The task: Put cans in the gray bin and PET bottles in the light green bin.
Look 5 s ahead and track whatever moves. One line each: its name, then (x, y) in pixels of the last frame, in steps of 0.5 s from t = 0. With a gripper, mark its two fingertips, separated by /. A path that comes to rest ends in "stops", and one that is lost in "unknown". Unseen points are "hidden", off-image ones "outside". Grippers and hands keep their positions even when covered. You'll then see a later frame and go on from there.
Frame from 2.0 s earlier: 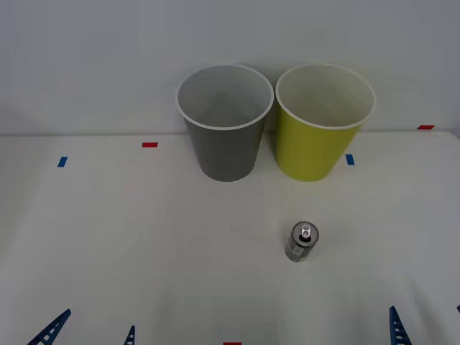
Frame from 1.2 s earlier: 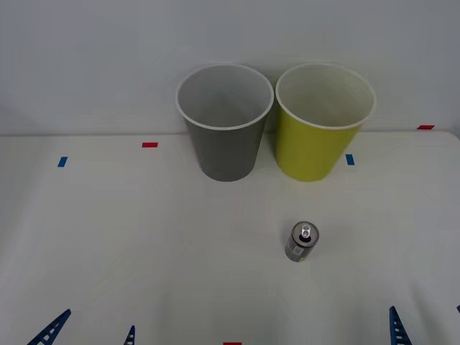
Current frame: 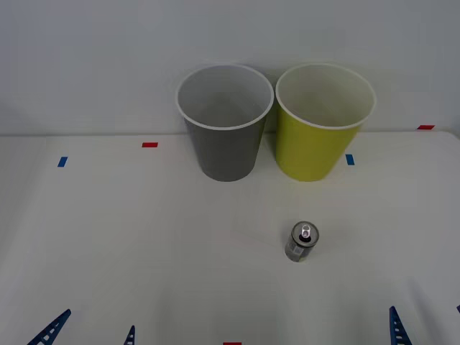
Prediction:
black and silver drink can: (302, 241) (302, 241) (302, 241) (302, 241) (302, 241) (302, 241) (302, 241) (302, 241) (305, 242) (309, 240) (307, 222)
robot's right gripper: (396, 309)/(458, 307) (395, 310)/(456, 308) (370, 306)/(428, 300) (339, 296)/(392, 280) (313, 273)/(361, 254) (296, 256)/(341, 237) (285, 247)/(327, 229) (279, 239)/(321, 221) (294, 228)/(305, 224) (300, 228)/(305, 227) (301, 213)/(305, 212)

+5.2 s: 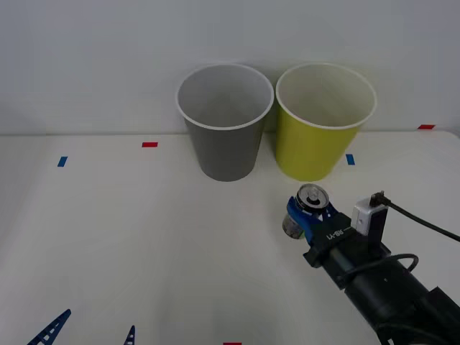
black and silver drink can: (305, 211) (303, 178) (303, 146) (278, 93) (252, 61) (234, 49) (232, 84) (229, 118) hidden hidden hidden
robot's right gripper: (295, 195)/(299, 194) (291, 166)/(295, 165) (293, 131)/(297, 130) (263, 71)/(267, 70) (237, 41)/(240, 40) (221, 29)/(224, 28) (219, 31)/(222, 30) (199, 36)/(233, 28) (188, 37)/(241, 20) (256, 76)/(310, 58) (322, 124)/(374, 114)

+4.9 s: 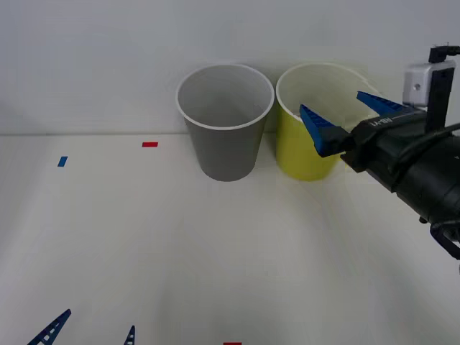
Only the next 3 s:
robot's right gripper: (305, 108)/(358, 96) (347, 142)/(401, 137) (358, 155)/(412, 154) (368, 186)/(424, 182) (387, 256)/(448, 251) (393, 299)/(456, 294) (394, 300)/(456, 296)

